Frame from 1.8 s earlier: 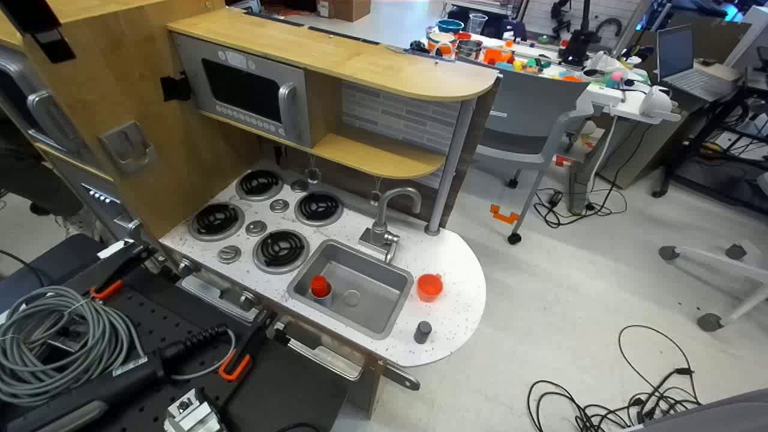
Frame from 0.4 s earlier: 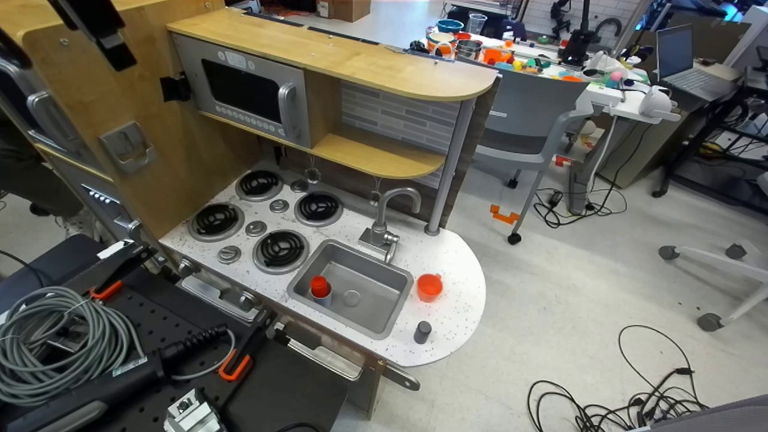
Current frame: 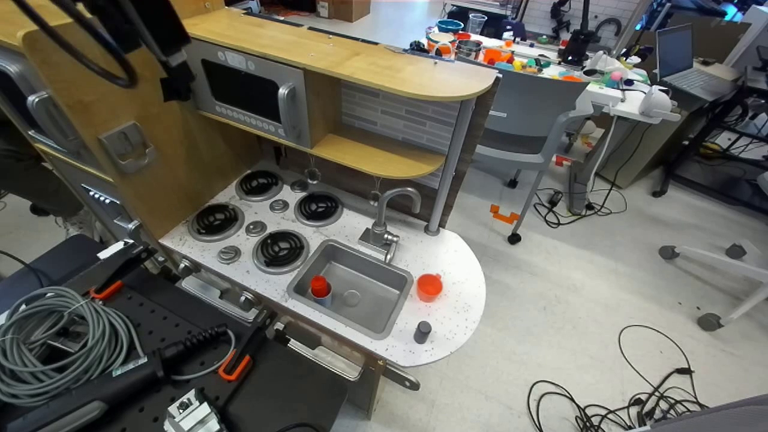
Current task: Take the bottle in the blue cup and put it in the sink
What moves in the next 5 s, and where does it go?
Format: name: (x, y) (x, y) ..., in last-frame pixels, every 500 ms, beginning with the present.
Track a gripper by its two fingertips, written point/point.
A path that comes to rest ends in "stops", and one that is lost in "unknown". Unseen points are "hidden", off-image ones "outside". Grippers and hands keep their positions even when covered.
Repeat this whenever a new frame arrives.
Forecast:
gripper: (185, 81)/(136, 51) (266, 122)/(214, 91) (307, 161)/(256, 135) (318, 219)/(272, 197) (331, 257)/(289, 237) (329, 284)/(290, 265) (336, 308)/(301, 286) (338, 305)/(306, 284) (330, 290)/(298, 272) (333, 285)/(301, 269) (340, 291)/(308, 277)

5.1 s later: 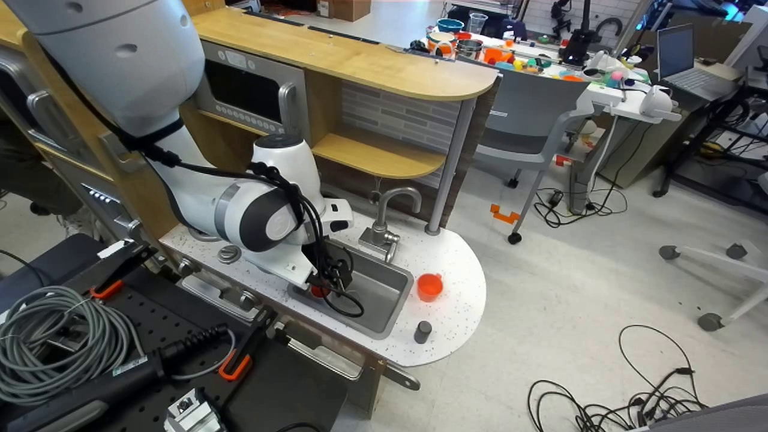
red bottle: (322, 293) (322, 293) (322, 292) (322, 292) (320, 289) (321, 283) (329, 264) (349, 277) (370, 291) (378, 301) (377, 308)
gripper: (340, 292)/(309, 278) (339, 298)/(308, 284) (339, 298)/(308, 285) (338, 293)/(307, 281) (330, 288)/(312, 282) (328, 283)/(315, 278) (336, 256)/(321, 251) (367, 267)/(352, 260) (387, 289)/(372, 280) (386, 292)/(372, 285) (386, 305)/(373, 297)

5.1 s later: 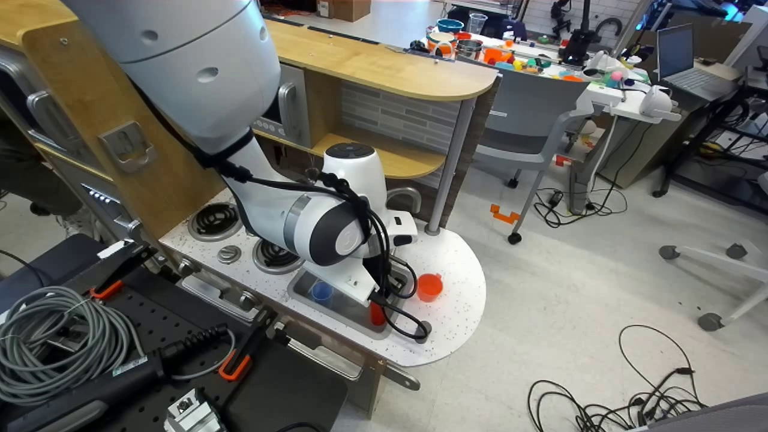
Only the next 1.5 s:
gripper: (385, 305)/(372, 298) (380, 303)/(366, 296) (379, 300)/(362, 291) (388, 282)/(354, 266)

